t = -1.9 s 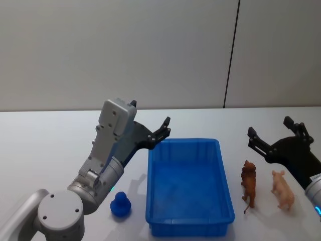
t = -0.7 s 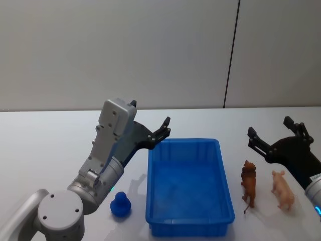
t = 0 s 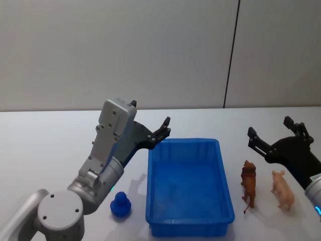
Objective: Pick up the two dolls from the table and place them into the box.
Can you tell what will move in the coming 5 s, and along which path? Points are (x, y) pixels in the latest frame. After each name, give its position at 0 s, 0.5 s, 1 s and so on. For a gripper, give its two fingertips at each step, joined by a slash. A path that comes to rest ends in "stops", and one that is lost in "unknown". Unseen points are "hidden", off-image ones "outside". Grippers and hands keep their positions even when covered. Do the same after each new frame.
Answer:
pink toy pig: (283, 190) (283, 190) (283, 190) (283, 190) (283, 190) (283, 190) (283, 190) (282, 186) (282, 182) (278, 157) (264, 132)
robot's right gripper: (251, 132)/(284, 121) (251, 132)/(284, 122) (263, 138)/(298, 129) (278, 164)/(315, 157) (284, 171)/(320, 166) (274, 181)/(307, 176) (266, 188)/(297, 183) (270, 188)/(291, 185) (275, 187)/(286, 185) (273, 165)/(285, 163) (257, 133)/(269, 130)

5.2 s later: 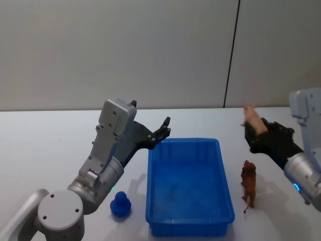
pink toy pig: (256, 123) (231, 137) (203, 167) (180, 183) stops
robot's right gripper: (248, 127)/(260, 123) (224, 136)/(235, 131) (211, 150)/(229, 141) (206, 154)/(233, 139) (225, 140)/(254, 129) (237, 160)/(266, 152) (243, 184)/(274, 177) (244, 188)/(275, 182) (243, 191)/(273, 186) (236, 190)/(265, 185) (237, 189)/(256, 185)

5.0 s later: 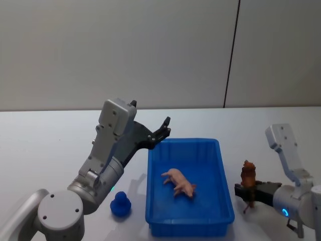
pink toy pig: (180, 183) (180, 183) (180, 183) (180, 183) (180, 183) (172, 185) (167, 186) stops
brown toy lion: (249, 183) (244, 176) (246, 162) (230, 144) (213, 145) (200, 182) (198, 189) stops
robot's left gripper: (135, 101)/(167, 118) (135, 101)/(167, 118) (135, 101)/(167, 118) (135, 101)/(167, 118) (135, 101)/(167, 118) (135, 101)/(167, 118) (135, 101)/(167, 118) (135, 101)/(167, 118) (132, 102)/(164, 119) (117, 116)/(148, 132) (110, 148)/(140, 163)
robot's right gripper: (237, 189)/(256, 185) (242, 187)/(251, 185) (244, 171)/(253, 169) (233, 148)/(242, 145) (214, 155)/(222, 151) (200, 171)/(219, 159) (203, 164)/(230, 149) (232, 157)/(262, 146) (251, 162)/(281, 152) (256, 164)/(287, 154) (257, 164)/(289, 155)

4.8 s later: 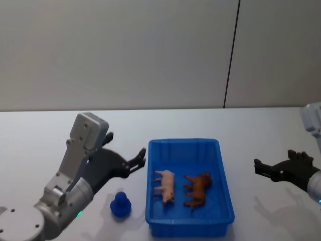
blue toy duck: (120, 205) (120, 205) (120, 205) (120, 205) (120, 205) (120, 205) (119, 202) (117, 196) (118, 167) (132, 131) (145, 127)
robot's left gripper: (111, 134)/(142, 149) (106, 168)/(136, 184) (102, 181)/(130, 196) (104, 185)/(131, 200) (108, 184)/(135, 199) (111, 184)/(134, 197) (116, 187)/(128, 194) (116, 184)/(123, 188) (115, 156)/(120, 159) (128, 115)/(134, 118) (152, 104)/(158, 107)

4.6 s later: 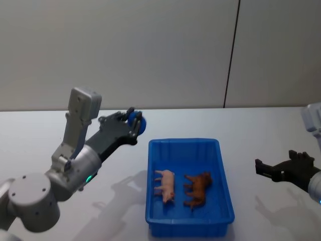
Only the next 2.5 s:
blue toy duck: (136, 124) (148, 127) (159, 131) (167, 173) (192, 169) (192, 169)
robot's left gripper: (133, 109)/(139, 112) (156, 106)/(161, 109) (165, 115)/(170, 118) (166, 115)/(176, 123) (160, 111)/(181, 127) (140, 102)/(166, 118)

